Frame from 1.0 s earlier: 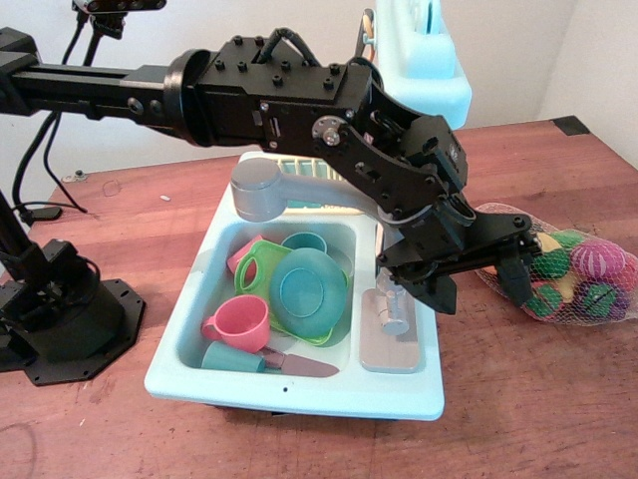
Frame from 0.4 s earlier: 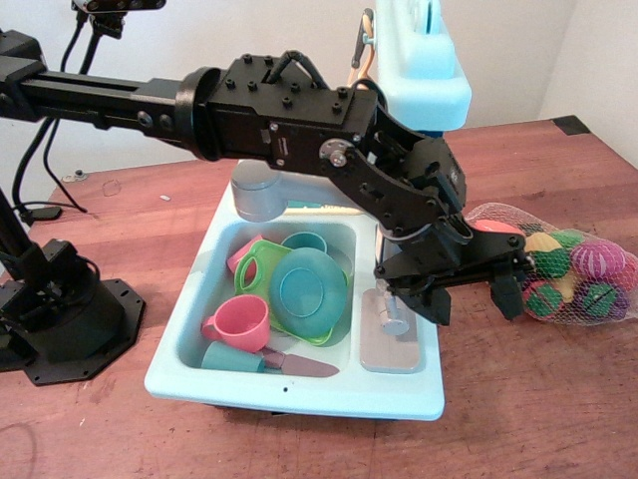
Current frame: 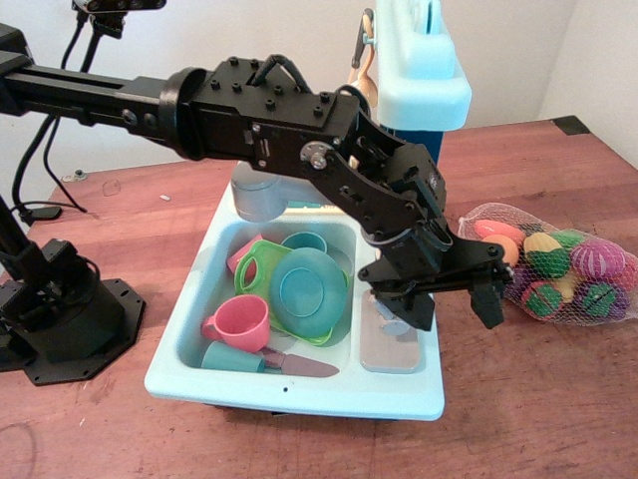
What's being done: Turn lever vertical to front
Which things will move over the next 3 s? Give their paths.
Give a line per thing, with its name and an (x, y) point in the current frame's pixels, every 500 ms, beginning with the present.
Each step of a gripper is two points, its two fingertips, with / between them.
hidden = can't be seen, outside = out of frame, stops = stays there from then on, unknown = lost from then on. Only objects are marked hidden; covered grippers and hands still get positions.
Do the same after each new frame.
grey faucet lever: (382, 306) hidden hidden hidden hidden (363, 317) (363, 317)
black robot gripper: (425, 328)/(493, 326) (406, 352)/(471, 355) (375, 373)/(435, 378) (360, 368)/(419, 372) (316, 354)/(370, 354) (268, 357)/(318, 354) (246, 363)/(297, 360)

